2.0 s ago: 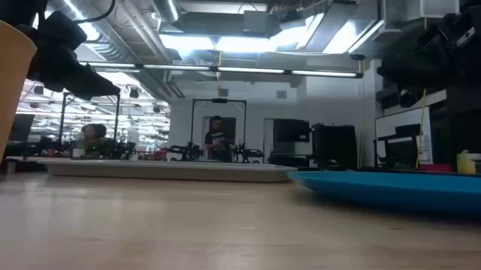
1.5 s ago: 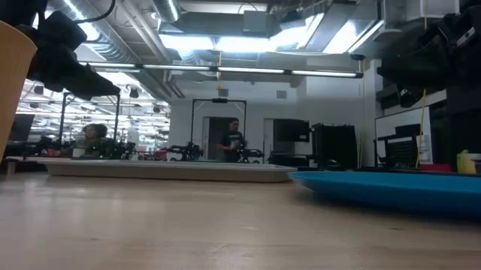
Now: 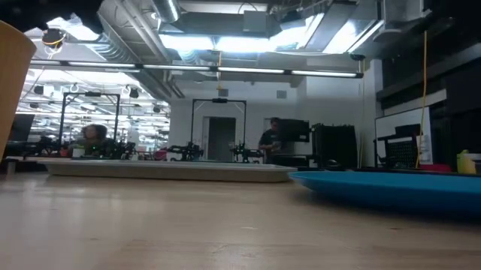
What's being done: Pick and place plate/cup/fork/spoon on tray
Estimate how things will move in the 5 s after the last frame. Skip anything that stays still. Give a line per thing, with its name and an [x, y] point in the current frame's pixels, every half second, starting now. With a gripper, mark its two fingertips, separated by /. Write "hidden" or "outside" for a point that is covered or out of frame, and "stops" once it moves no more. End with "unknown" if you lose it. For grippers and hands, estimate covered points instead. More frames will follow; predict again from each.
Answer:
yellow cup: [8, 94] [8, 94] [8, 94] [1, 45] hidden hidden hidden hidden hidden hidden hidden
robot's left gripper: outside outside [81, 3]/outside [35, 80]/outside [55, 71]/[21, 54] [43, 21]/outside outside outside outside outside outside
robot's right gripper: outside [368, 1]/[364, 8] [355, 43]/[351, 50] [354, 53]/[351, 60] [353, 62]/[350, 68] [351, 62]/[349, 69] [354, 60]/[351, 67] [354, 70]/[352, 76] [357, 79]/[354, 86] stops

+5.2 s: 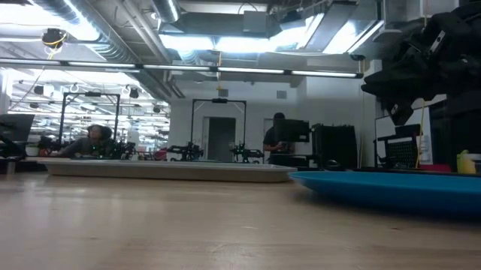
yellow cup: hidden [30, 84] [141, 68] [188, 91] [158, 133] [149, 146] [144, 147] stops
robot's left gripper: outside outside [211, 28]/[211, 28] [191, 90]/[191, 90] [145, 136]/[145, 136] [139, 139]/[139, 139] [141, 139]/[142, 139] [141, 139]/[142, 139] [138, 138]/[140, 139] [136, 138]/[139, 139] [138, 119]/[142, 119]
robot's right gripper: [357, 79]/[354, 85] [357, 80]/[354, 86] [353, 77]/[351, 83] [351, 80]/[350, 86] [351, 80]/[350, 86] [352, 80]/[350, 86] [352, 82]/[350, 88] [352, 82]/[351, 88] [352, 82]/[351, 88] [352, 83]/[351, 89] [353, 89]/[352, 95]

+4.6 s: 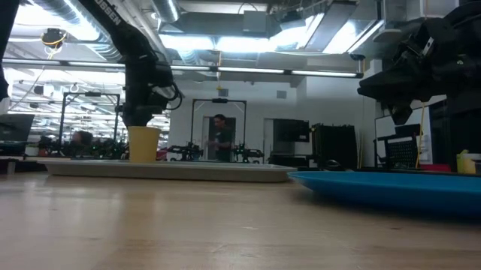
blue plate: [421, 191] [421, 191] [421, 191] [421, 191] [421, 191] [421, 191] [421, 191] [421, 191] [421, 191] [418, 191] [411, 191]
robot's left gripper: [136, 138]/[139, 139] [140, 108]/[144, 109] [159, 30]/[158, 19] [161, 28]/[156, 16] [163, 30]/[158, 18] [161, 35]/[157, 24] [158, 53]/[154, 45] [161, 49]/[157, 40] stops
robot's right gripper: [352, 83]/[351, 89] [353, 91]/[352, 96] [352, 86]/[351, 92] [352, 86]/[351, 92] outside [384, 102]/[385, 107] [410, 145]/[413, 150] [407, 156]/[411, 161] [411, 166]/[414, 172] [412, 169]/[415, 174] [414, 171]/[418, 178]

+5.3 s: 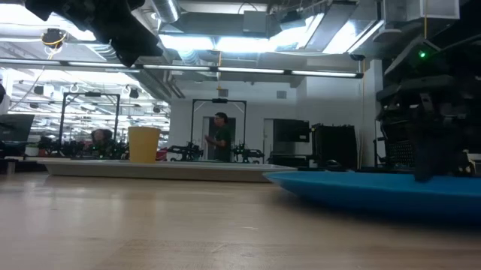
blue plate: [402, 194] [315, 138] [234, 104] [208, 130] [202, 146] [205, 154] [198, 157] [198, 156] [196, 156] stops
robot's left gripper: [160, 51]/[156, 42] [160, 51]/[156, 43] [156, 44]/[150, 35] [158, 43]/[151, 35] [157, 43]/[151, 35] [160, 37]/[154, 28] stops
robot's right gripper: [408, 175]/[409, 177] [327, 71]/[327, 71] [287, 93]/[287, 93] [245, 105]/[245, 105] [245, 131]/[245, 131] [251, 147]/[251, 148] [244, 146]/[245, 147] [244, 146]/[244, 146] [242, 143]/[242, 144] stops

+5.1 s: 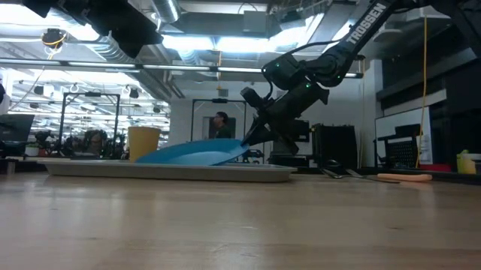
blue plate: [192, 155] [192, 155] [191, 154] [190, 155] [191, 159] [192, 163] stops
robot's right gripper: [239, 142]/[240, 143] [239, 142]/[239, 143] [237, 141]/[238, 142] [235, 138]/[236, 139] [235, 138]/[237, 140] [234, 138]/[236, 140] [231, 129]/[233, 132] [267, 117]/[269, 119] [337, 116]/[339, 117] [351, 129]/[353, 130] [371, 144]/[374, 144]

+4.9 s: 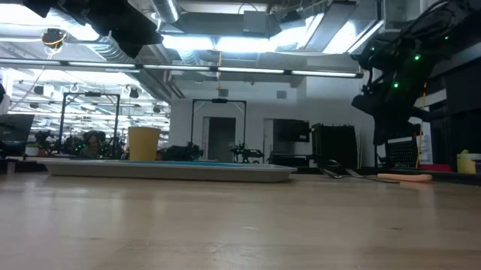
fork with orange handle: [391, 176] [391, 176] [391, 176] [391, 176] [389, 176] [383, 177] [383, 177] [383, 177] [380, 175] [377, 171] [373, 167]
robot's right gripper: [370, 142]/[372, 142] [374, 148]/[377, 148] [375, 164]/[384, 164] [377, 178]/[386, 177] [376, 178]/[383, 178] [371, 171]/[378, 172] [371, 172]/[378, 173] [363, 168]/[370, 168] [370, 177]/[377, 177] [369, 178]/[376, 178] [360, 167]/[366, 167]

